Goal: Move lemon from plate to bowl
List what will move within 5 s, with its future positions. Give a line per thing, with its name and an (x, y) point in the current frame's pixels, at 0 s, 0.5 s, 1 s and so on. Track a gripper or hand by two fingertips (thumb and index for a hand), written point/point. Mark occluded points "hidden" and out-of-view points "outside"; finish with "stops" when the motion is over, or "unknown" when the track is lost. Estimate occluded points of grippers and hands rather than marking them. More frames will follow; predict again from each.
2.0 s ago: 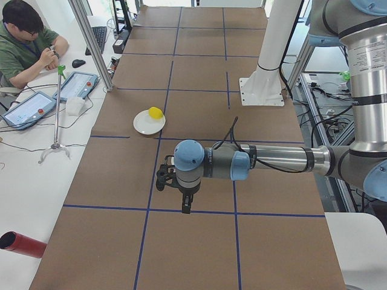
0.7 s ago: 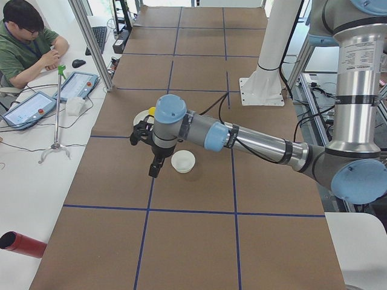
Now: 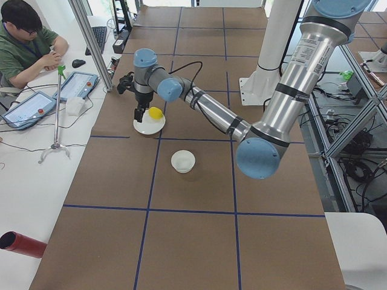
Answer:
yellow lemon: (155, 113) (155, 113) (155, 113) (155, 113) (156, 113) (156, 114) (153, 111) (148, 110) (147, 117) (164, 135) (175, 148)
black robot gripper: (138, 122)/(140, 117) (142, 119)/(143, 114) (146, 117)/(147, 112) (150, 114)/(151, 109) (151, 116)/(153, 111) (153, 119)/(154, 113) (151, 117)/(152, 111) (146, 116)/(148, 109) (148, 123)/(149, 116) (167, 142)/(168, 135) (180, 155)/(181, 148)
human hand on the left: (57, 55)/(61, 59) (54, 47)/(57, 50) (50, 38)/(54, 42) (46, 30)/(50, 34) (40, 29)/(39, 30) (34, 29)/(29, 27) (37, 31)/(37, 33) (39, 31)/(43, 35) (36, 28)/(39, 32) (33, 27)/(37, 28) (32, 27)/(35, 28)
human hand on the right: (51, 63)/(47, 68) (47, 51)/(42, 54) (42, 38)/(37, 40) (38, 26)/(32, 26) (32, 26)/(27, 27) (26, 26)/(22, 28) (29, 26)/(25, 28) (31, 27)/(27, 28) (31, 26)/(26, 25) (33, 23)/(30, 20) (34, 22)/(32, 19)

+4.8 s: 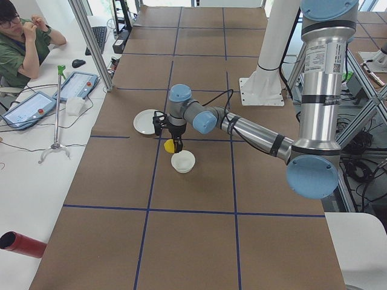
yellow lemon: (172, 146) (178, 152) (181, 159) (183, 160) (185, 159) hidden hidden hidden hidden hidden hidden
black robot gripper: (178, 152)/(178, 145) (183, 158)/(184, 151) (185, 165)/(186, 158) (183, 167)/(183, 159) (179, 168)/(180, 159) (171, 190)/(172, 182) (166, 209)/(167, 201) (170, 213)/(172, 204) (175, 216)/(176, 208) stops
human hand on the left: (32, 27)/(35, 27) (31, 28)/(35, 29) (40, 30)/(44, 33) (39, 29)/(43, 33) (37, 28)/(41, 31) (39, 29)/(43, 32) (41, 29)/(45, 32) (41, 29)/(46, 31) (41, 28)/(46, 29) (42, 28)/(48, 30) (43, 29)/(49, 32)
human hand on the right: (34, 22)/(32, 18) (34, 23)/(31, 20) (34, 27)/(30, 27) (33, 28)/(28, 28) (31, 27)/(26, 27) (32, 28)/(27, 27) (34, 28)/(28, 28) (35, 27)/(30, 27) stops

